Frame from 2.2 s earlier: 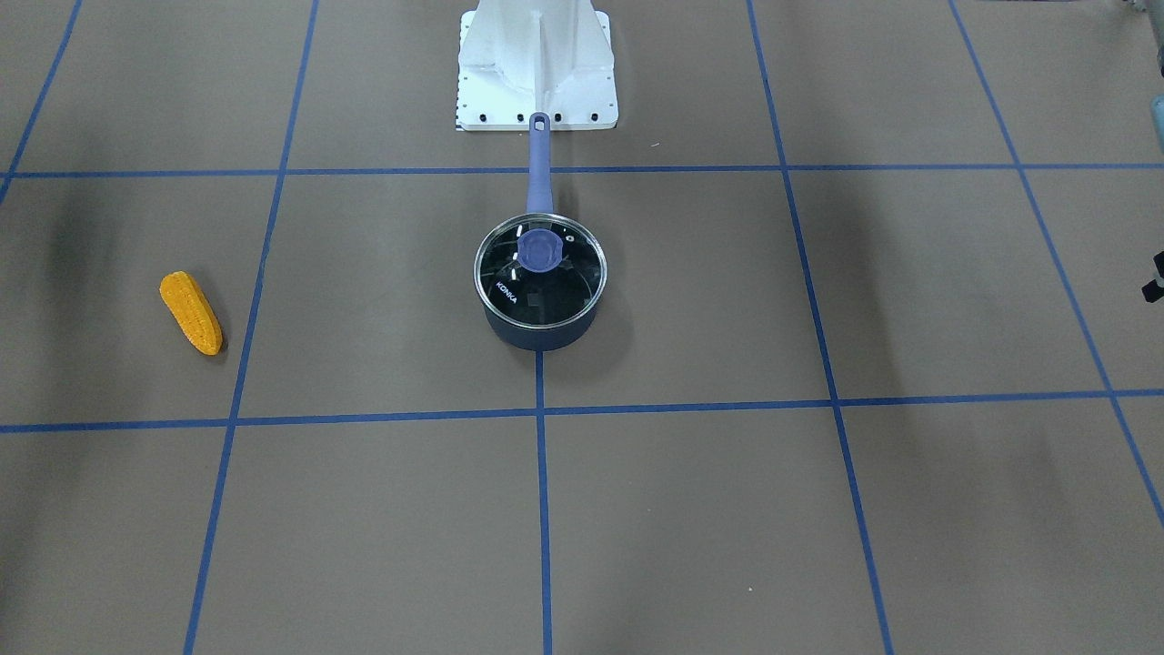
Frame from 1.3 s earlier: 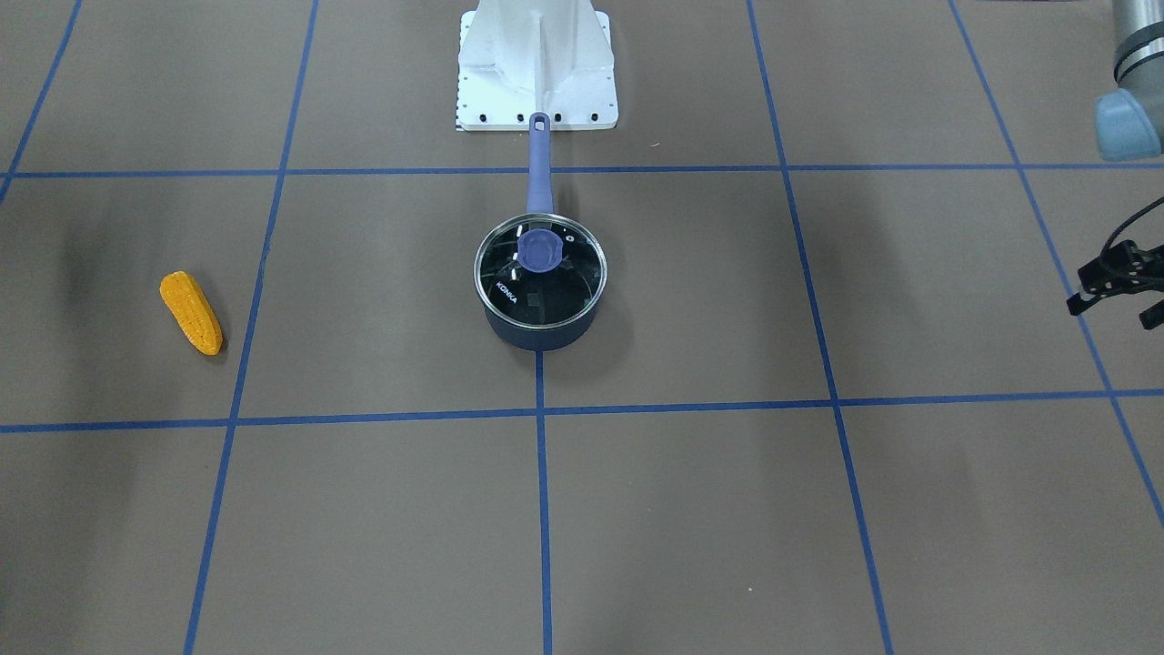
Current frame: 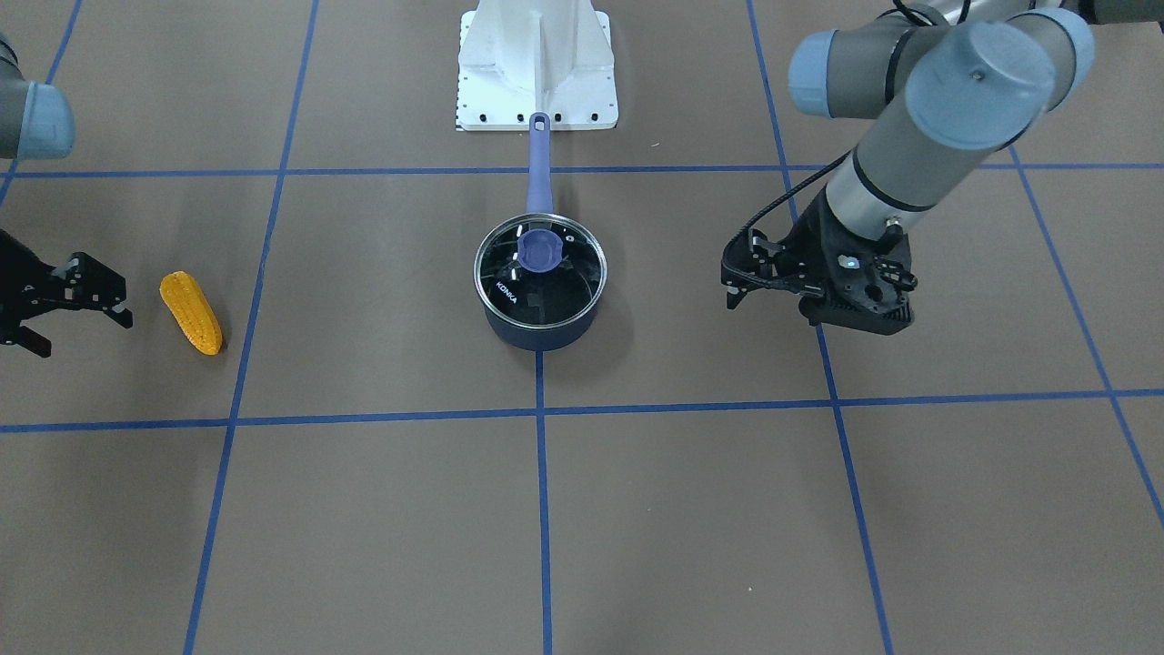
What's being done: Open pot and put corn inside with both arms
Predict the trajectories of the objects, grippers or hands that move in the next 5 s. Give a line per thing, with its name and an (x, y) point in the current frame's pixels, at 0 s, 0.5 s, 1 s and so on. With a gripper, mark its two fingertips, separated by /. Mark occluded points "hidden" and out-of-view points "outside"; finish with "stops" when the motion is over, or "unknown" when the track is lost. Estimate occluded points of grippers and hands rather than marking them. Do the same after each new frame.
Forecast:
yellow corn cob: (191, 313) (191, 313) (191, 313) (191, 313) (191, 313) (191, 314) (191, 316) (217, 322) (258, 325) (288, 321) (297, 320)
robot's left gripper: (807, 320)/(732, 304) (715, 296)/(640, 279) (664, 272)/(590, 254) (651, 264)/(578, 248) (652, 263)/(579, 248) (652, 263)/(579, 247) (651, 261)/(578, 246) (619, 245)/(547, 232) (584, 248)/(514, 233) (577, 255)/(510, 240) (573, 260)/(507, 245)
robot's right gripper: (130, 324)/(54, 351) (194, 312)/(125, 341) (211, 302)/(146, 332) (209, 293)/(150, 324) (215, 292)/(161, 320) (218, 295)/(188, 311) (211, 298)/(181, 314) (228, 304)/(198, 320) (282, 299)/(250, 317) (306, 295)/(275, 314) (313, 293)/(282, 311)

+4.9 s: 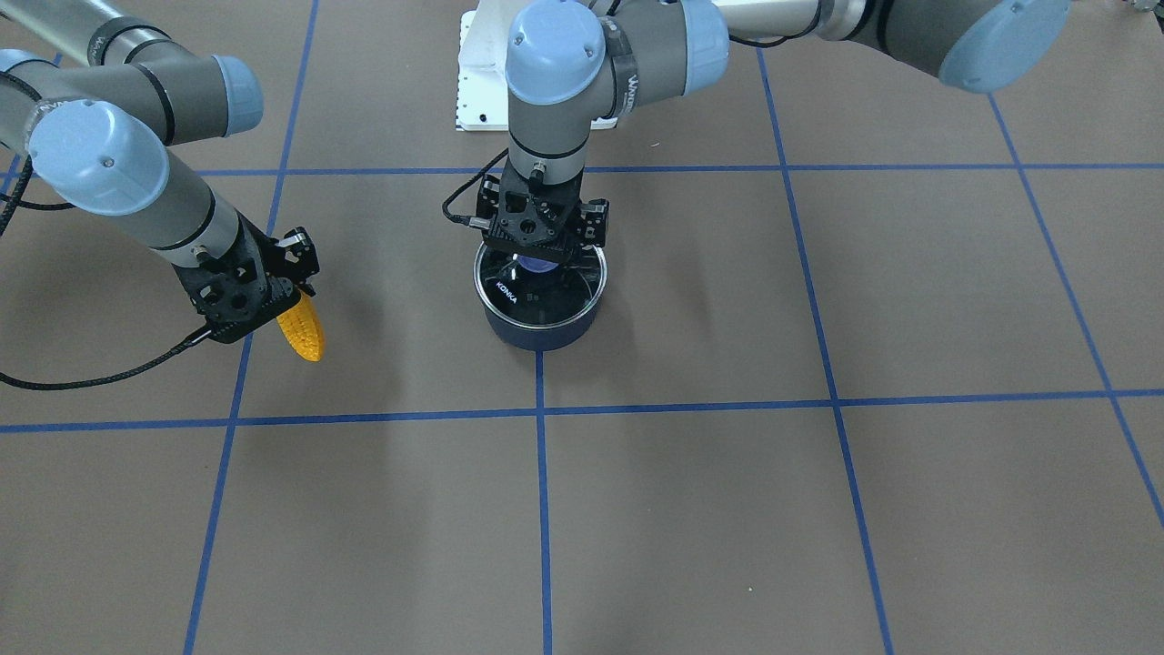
yellow corn cob: (296, 320) (301, 319) (305, 317) (333, 307) (384, 288) (435, 270) (482, 250) (514, 244) (529, 252) (531, 263) (531, 272)
glass lid with blue knob: (540, 269) (540, 269) (540, 269) (555, 275) (586, 286) (616, 297) (669, 314) (776, 336) (874, 350) (915, 345) (943, 329)
robot's left gripper: (575, 256)/(508, 241) (570, 269)/(507, 255) (566, 270)/(516, 258) (560, 265)/(518, 255) (575, 271)/(531, 261) (624, 287)/(579, 276) (713, 316)/(666, 302) (831, 342)/(784, 324) (911, 352)/(863, 332) (940, 352)/(893, 331) (982, 348)/(935, 328)
robot's right gripper: (312, 293)/(281, 312) (317, 291)/(287, 310) (320, 290)/(289, 309) (323, 289)/(294, 308) (371, 274)/(342, 293) (439, 247)/(411, 266) (503, 220)/(476, 239) (533, 217)/(506, 236) (534, 227)/(508, 246) (542, 243)/(514, 262) (566, 229)/(514, 263)

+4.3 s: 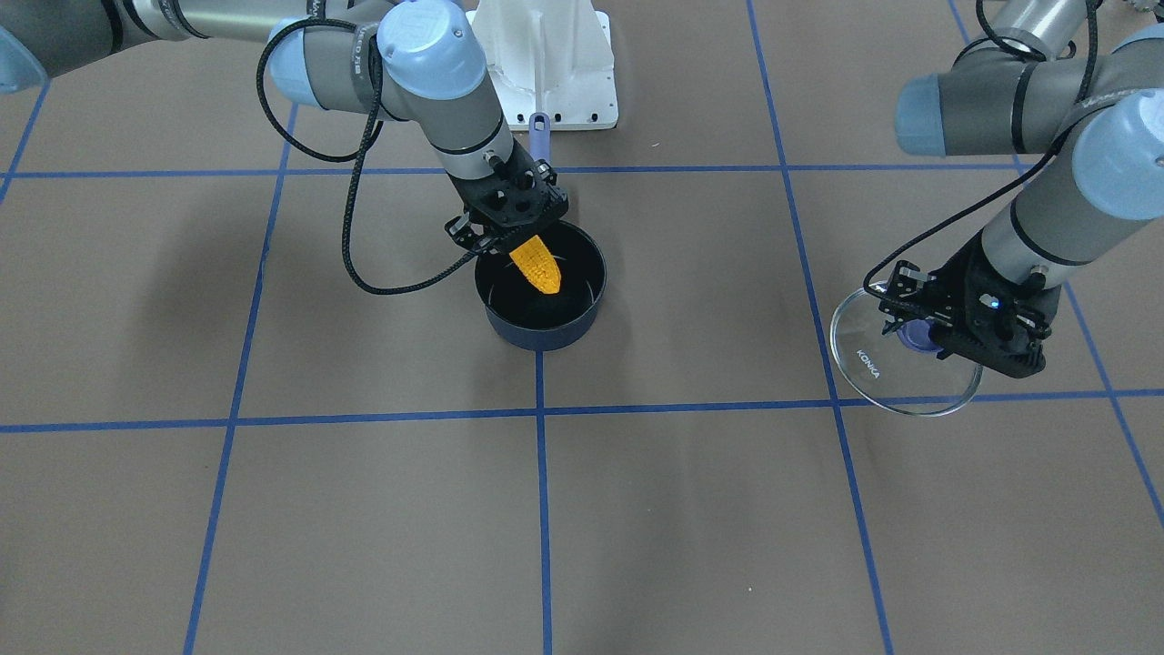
yellow corn cob: (531, 260) (531, 269) (531, 278) (531, 287) stops
glass lid with blue knob: (906, 351) (934, 335) (961, 318) (989, 301) (985, 293) (982, 294) (982, 304) (975, 307) (962, 307) (952, 306) (946, 307)
robot's left gripper: (935, 352)/(888, 331) (959, 351)/(911, 330) (1020, 335)/(975, 316) (1022, 307)/(982, 288) (1011, 293)/(974, 276) (1012, 297)/(974, 282) (1014, 307)/(977, 293) (1007, 313)/(970, 297) (989, 313)/(953, 297) (977, 312)/(942, 295) (978, 313)/(934, 291)
robot's right gripper: (538, 237)/(510, 256) (556, 240)/(519, 263) (571, 225)/(514, 263) (565, 230)/(505, 270) (557, 238)/(496, 277) (546, 245)/(485, 285) (539, 249)/(478, 289) stops

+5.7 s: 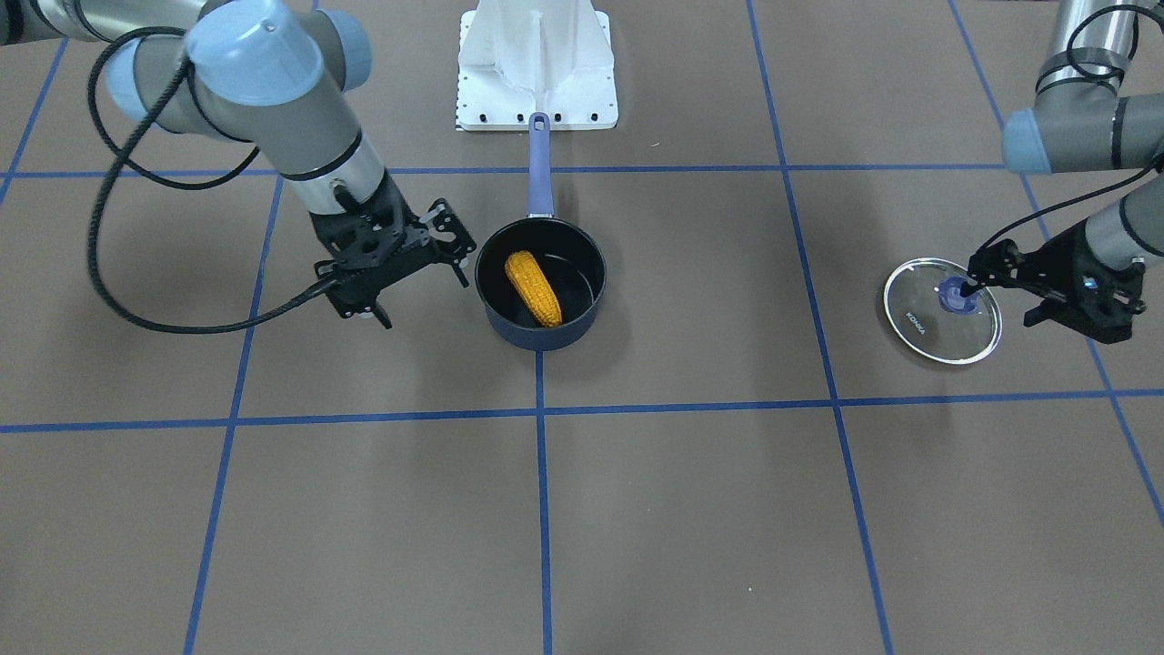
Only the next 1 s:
robot's left gripper: (1026, 321)/(967, 293) (1149, 324)/(1080, 301) outside/(1160, 284)
robot's right gripper: (461, 288)/(391, 326) (264, 356)/(180, 381) outside

